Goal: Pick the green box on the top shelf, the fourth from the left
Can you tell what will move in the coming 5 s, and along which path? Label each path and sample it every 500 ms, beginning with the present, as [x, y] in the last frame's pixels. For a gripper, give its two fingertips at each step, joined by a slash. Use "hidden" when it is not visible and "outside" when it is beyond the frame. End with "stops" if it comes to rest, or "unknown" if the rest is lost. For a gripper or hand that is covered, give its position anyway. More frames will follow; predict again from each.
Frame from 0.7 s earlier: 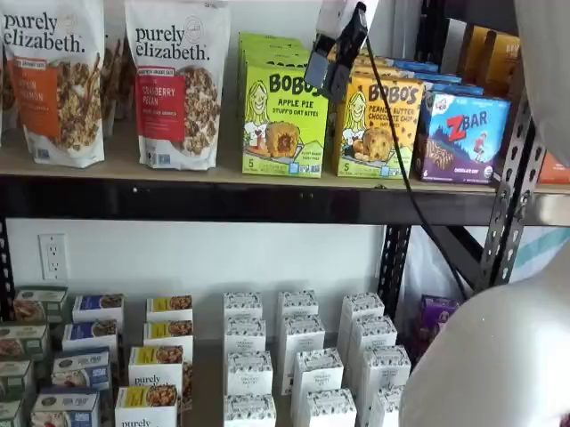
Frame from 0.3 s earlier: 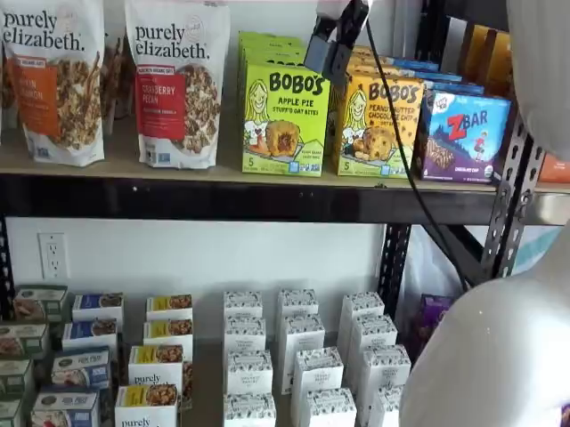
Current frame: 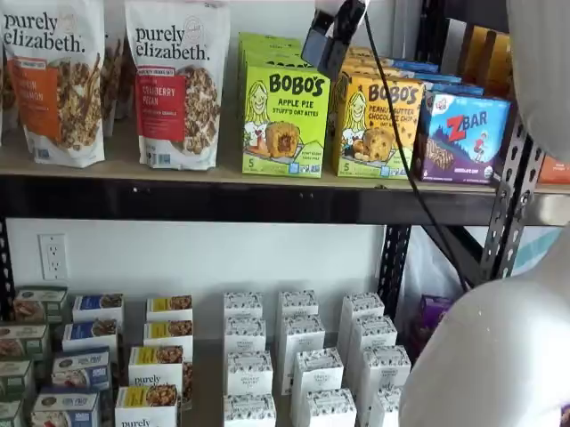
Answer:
white gripper with black fingers: [328, 77]/[309, 62] [318, 77]/[303, 58] [307, 77]/[297, 53] [305, 73]/[296, 50] [305, 77]/[295, 55] [308, 84]/[298, 60] [311, 91]/[301, 67] [311, 98]/[302, 72] [309, 103]/[301, 76] stops

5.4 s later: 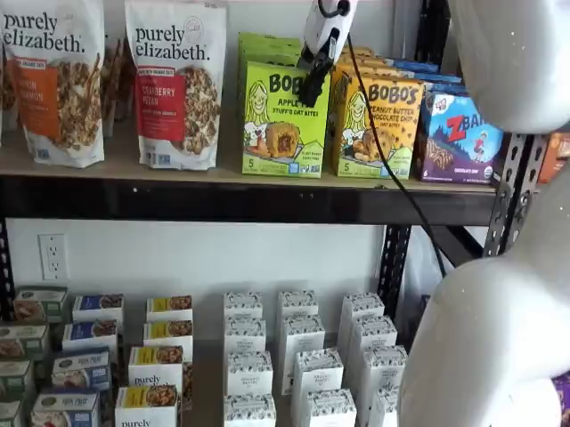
green Bobo's apple pie box: [285, 120] [285, 120] [283, 117] [286, 117] [291, 117] [299, 118] [306, 118] [314, 120] [323, 134] [330, 147] [335, 157]
white gripper with black fingers: [306, 104]/[301, 78] [305, 104]/[302, 82] [303, 101]/[302, 86] [305, 100]/[304, 85] [310, 99]/[308, 84] [317, 96]/[314, 80] [323, 92]/[320, 77] [331, 92]/[326, 75] [340, 105]/[335, 87] [348, 118]/[342, 99] [353, 128]/[348, 109]

